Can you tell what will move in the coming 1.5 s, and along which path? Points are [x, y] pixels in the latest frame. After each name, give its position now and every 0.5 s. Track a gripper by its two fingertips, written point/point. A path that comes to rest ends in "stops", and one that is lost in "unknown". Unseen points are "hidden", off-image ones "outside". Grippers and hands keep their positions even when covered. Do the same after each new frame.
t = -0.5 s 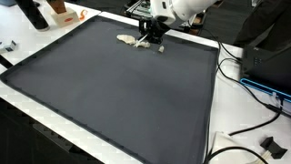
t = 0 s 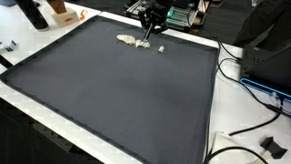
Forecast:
metal knife: [149, 31] [149, 26] [148, 24] [148, 24]
gripper: [146, 38]/[146, 38] [149, 32]/[150, 32] [148, 29]/[148, 29] [148, 28]/[148, 29]

